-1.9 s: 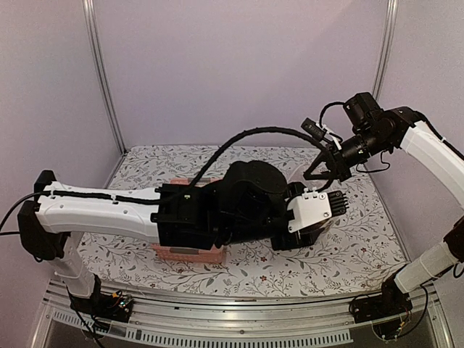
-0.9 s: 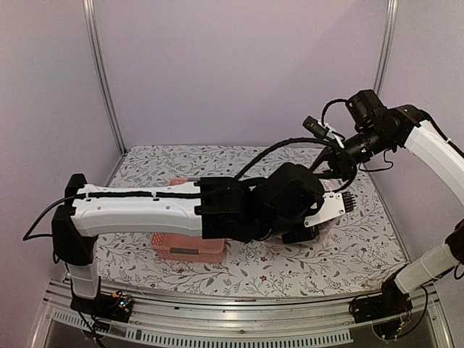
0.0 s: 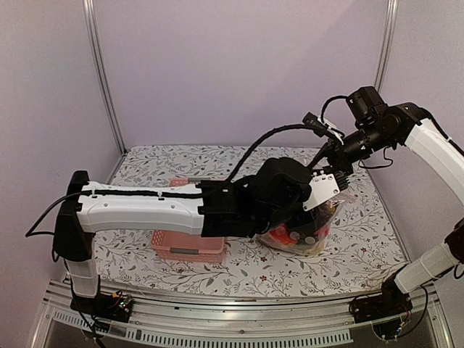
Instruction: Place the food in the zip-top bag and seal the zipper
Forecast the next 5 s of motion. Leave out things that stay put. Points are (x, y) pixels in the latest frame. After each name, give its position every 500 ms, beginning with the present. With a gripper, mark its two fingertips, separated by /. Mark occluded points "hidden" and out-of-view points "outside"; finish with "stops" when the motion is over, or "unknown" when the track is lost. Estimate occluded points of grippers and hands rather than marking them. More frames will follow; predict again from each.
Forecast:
clear zip-top bag of toy food: (305, 208) (305, 209) (303, 212) (303, 215) (303, 214) (298, 206) (295, 204) stops
robot's left gripper: (313, 188)/(315, 192) (279, 197)/(295, 228) (230, 191)/(245, 215) (259, 186)/(266, 201) (271, 196)/(271, 196) (267, 177)/(267, 177) (270, 178)/(270, 178) (268, 177)/(274, 183) (263, 174)/(273, 186) (257, 165)/(267, 177) (271, 177)/(276, 185)
robot's right gripper: (306, 172)/(306, 172) (306, 173)/(306, 173) (307, 178)/(307, 178) (308, 185)/(308, 185) (308, 185)/(308, 184) (317, 165)/(316, 158) (304, 184)/(304, 175) (291, 182)/(291, 182) (287, 180)/(287, 180) stops

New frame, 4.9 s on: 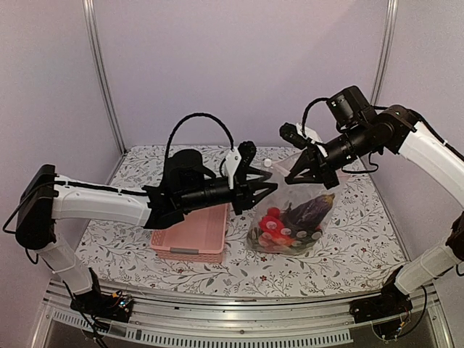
clear zip-top bag of toy food: (292, 204) (291, 204) (291, 205) (288, 208) (286, 211) (285, 212) (281, 213) (275, 213) (269, 213) (262, 214) (262, 215)
robot's left gripper: (270, 176)/(276, 186) (266, 167)/(269, 172) (267, 170)/(267, 170) (263, 172)/(263, 172) (267, 183)/(267, 183) (267, 183)/(267, 183) (266, 183)/(266, 183) (261, 179)/(261, 179) (244, 179)/(244, 179) (229, 183)/(229, 183) (224, 183)/(224, 183)
robot's right gripper: (286, 181)/(286, 181) (283, 175)/(283, 175) (282, 173)/(282, 173) (283, 154)/(284, 144) (266, 172)/(264, 159) (261, 177)/(260, 167) (260, 177)/(260, 175) (259, 176)/(259, 174) (256, 173)/(256, 171) (272, 177)/(272, 175) (302, 177)/(302, 175)

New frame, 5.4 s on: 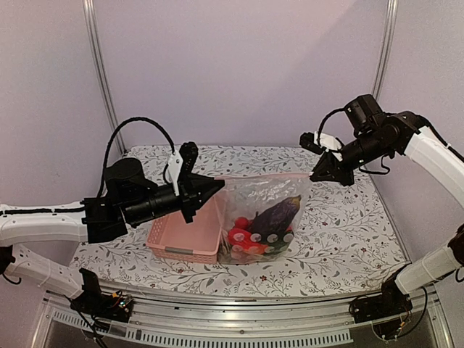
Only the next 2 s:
clear zip-top bag of toy food: (262, 216) (262, 215) (280, 170) (276, 198) (273, 207)
robot's left gripper: (224, 183)/(224, 183) (226, 181)/(226, 181) (253, 130)/(253, 130) (239, 185)/(245, 197) (180, 146)/(203, 161)
robot's right gripper: (314, 177)/(314, 176) (317, 177)/(317, 175) (327, 129)/(328, 128) (331, 200)/(333, 189) (338, 166)/(353, 145)

